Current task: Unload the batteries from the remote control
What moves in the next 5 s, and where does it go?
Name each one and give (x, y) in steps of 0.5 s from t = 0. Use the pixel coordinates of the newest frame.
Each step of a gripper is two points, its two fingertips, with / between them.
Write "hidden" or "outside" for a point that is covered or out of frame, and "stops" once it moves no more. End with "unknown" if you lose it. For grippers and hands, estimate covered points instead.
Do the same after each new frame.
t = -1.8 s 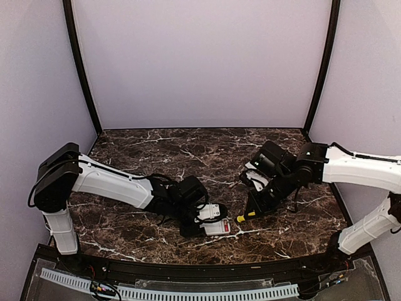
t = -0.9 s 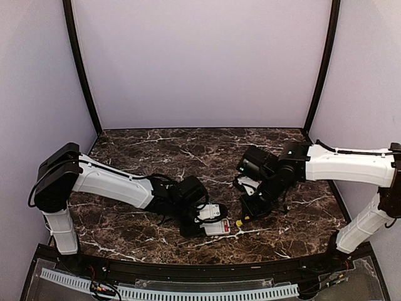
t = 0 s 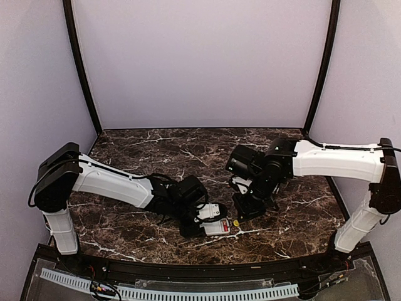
yellow-handled screwdriver: (236, 223) (241, 222) (246, 219) (249, 216) (243, 216) (240, 217) (240, 217) (241, 218) (243, 218) (249, 216) (250, 212)
red battery: (225, 226) (224, 226) (224, 226) (225, 226) (225, 226) (226, 226) (225, 226) (223, 227) (223, 227) (223, 226) (223, 217)
robot's right gripper: (239, 222)/(244, 220) (244, 221)/(248, 221) (251, 220)/(254, 221) (256, 212)/(259, 212) (247, 216)/(251, 216) (244, 216)/(248, 215) (242, 217)/(246, 217) (248, 218)/(251, 219) (245, 217)/(248, 218) (250, 214)/(253, 215) (257, 213)/(259, 214)

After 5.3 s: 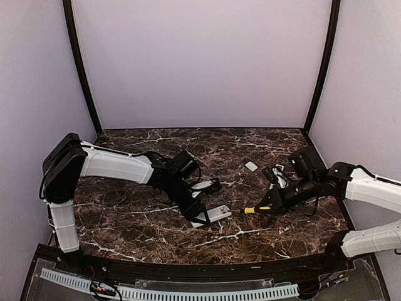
short white remote control: (211, 216) (211, 222) (210, 223) (207, 223) (204, 222) stops
yellow-handled screwdriver: (251, 210) (243, 214) (240, 217) (240, 215) (241, 214) (238, 219) (236, 216) (232, 216) (227, 217) stops
red battery: (224, 210) (224, 215) (223, 217) (220, 218) (218, 218) stops
robot's left gripper: (203, 215)/(208, 223) (203, 222)/(208, 228) (202, 222)/(207, 228) (197, 221)/(202, 230) (196, 217)/(200, 229) stops
robot's right gripper: (256, 210)/(258, 211) (247, 215)/(249, 216) (244, 218)/(246, 219) (244, 216)/(247, 217) (246, 214)/(249, 215) (244, 222)/(247, 222) (242, 216)/(245, 216) (237, 218)/(240, 217) (230, 217)/(234, 216) (234, 217)/(238, 216) (230, 216)/(234, 214)

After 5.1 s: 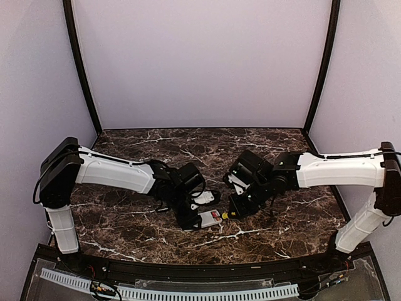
short white remote control: (202, 220) (206, 216) (201, 219) (189, 199) (190, 177) (199, 171) (200, 184) (197, 202) (195, 215) stops
yellow-handled screwdriver: (226, 215) (227, 209) (237, 203) (247, 198) (249, 194) (246, 188) (242, 191) (237, 198) (233, 204) (234, 206) (234, 210)
red battery: (216, 216) (219, 211) (214, 214) hidden (204, 174) (213, 171) (214, 184) (212, 202) (211, 215) stops
robot's left gripper: (194, 217)/(199, 229) (198, 213)/(204, 224) (193, 216)/(200, 226) (180, 197)/(185, 210) (184, 172)/(181, 185) (190, 168)/(188, 183) (189, 194)/(189, 210) (188, 200)/(188, 216) (189, 203)/(188, 219) stops
robot's right gripper: (230, 216)/(234, 214) (231, 209)/(235, 207) (241, 204)/(245, 202) (253, 198)/(257, 198) (253, 194)/(257, 194) (252, 191)/(256, 191) (249, 189)/(253, 188) (241, 200)/(244, 199) (237, 205)/(240, 204) (239, 204)/(242, 204) (238, 210)/(241, 209)

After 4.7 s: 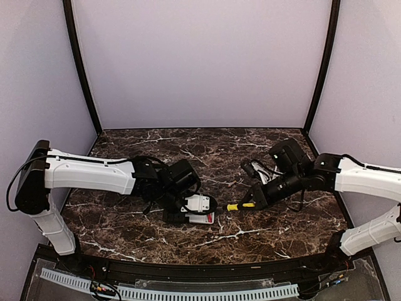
short white remote control: (194, 216) (194, 216) (194, 216) (195, 214) (196, 212) (190, 202) (188, 198) (188, 199) (181, 193) (176, 197) (176, 200)
yellow-handled screwdriver: (235, 207) (233, 211) (231, 213) (234, 213) (239, 202) (243, 202) (244, 199) (248, 195) (260, 186) (254, 192) (248, 199)
red battery: (209, 217) (210, 216) (209, 217) (209, 214) (214, 215) (209, 205) (207, 200) hidden (213, 196) stops
robot's left gripper: (188, 206)/(187, 222) (189, 205)/(188, 221) (188, 205)/(187, 221) (188, 203)/(188, 220) (190, 203)/(190, 219) (183, 195)/(185, 210) (181, 183)/(182, 198) (179, 185)/(181, 200) (171, 190)/(182, 199) (168, 197)/(181, 200) (166, 200)/(182, 203)
robot's right gripper: (239, 208)/(241, 207) (238, 211)/(241, 211) (236, 213)/(238, 212) (239, 214)/(240, 215) (243, 202)/(245, 203) (249, 202)/(250, 203) (250, 200)/(252, 201) (253, 196)/(255, 197) (266, 186)/(269, 186) (255, 197)/(258, 197) (251, 200)/(254, 201)

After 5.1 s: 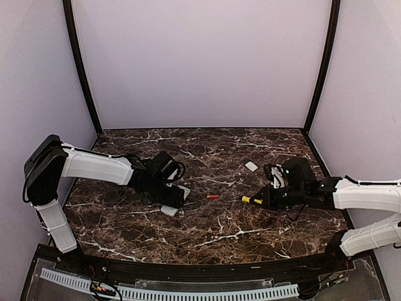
yellow-handled screwdriver: (247, 199) (244, 202) (238, 211) (238, 210) (240, 210) stops
long white remote control with display: (276, 179) hidden hidden hidden hidden (276, 179) (274, 168) (273, 156) (258, 151) (219, 160) (204, 188)
robot's left gripper: (166, 199)/(183, 203) (159, 176)/(178, 180) (138, 143)/(156, 145) (126, 134)/(144, 135) (121, 132)/(139, 133) (122, 130)/(139, 131) (122, 130)/(139, 131) (122, 130)/(139, 131) (141, 130)/(149, 140) (170, 148)/(175, 170) (181, 166)/(184, 194)
robot's right gripper: (250, 201)/(253, 201) (247, 203)/(250, 204) (243, 202)/(255, 205) (255, 181)/(277, 187) (269, 185)/(285, 188) (267, 183)/(280, 186) (269, 185)/(280, 189) (272, 184)/(281, 187) (260, 155)/(268, 157) (227, 175)/(231, 177) (218, 200)/(222, 201)

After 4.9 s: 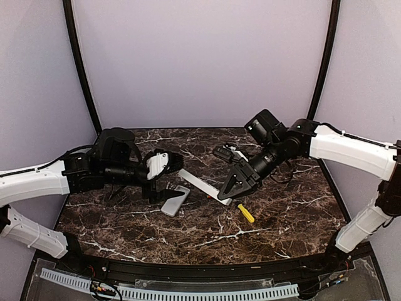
long white remote control with display: (205, 186) (202, 197) (204, 204) (205, 204) (202, 203) (200, 198) (200, 199) (199, 198) stops
white battery cover: hidden hidden hidden (219, 200) (216, 195) (214, 190) (214, 191) (213, 191) (212, 189) (217, 187) (222, 185)
robot's left gripper: (180, 165)/(183, 193) (187, 179)/(187, 197) (189, 193)/(188, 204) (189, 205)/(189, 210) (180, 197)/(181, 200) (186, 202)/(185, 204) (185, 201)/(184, 203) (184, 201)/(184, 203) stops
robot's right gripper: (220, 198)/(223, 200) (216, 205)/(219, 207) (220, 210)/(223, 211) (219, 188)/(226, 189) (229, 175)/(236, 173) (218, 188)/(227, 181) (210, 198)/(219, 191) (211, 195)/(215, 192) (212, 194)/(214, 192) (218, 190)/(220, 189) (220, 190)/(222, 189)

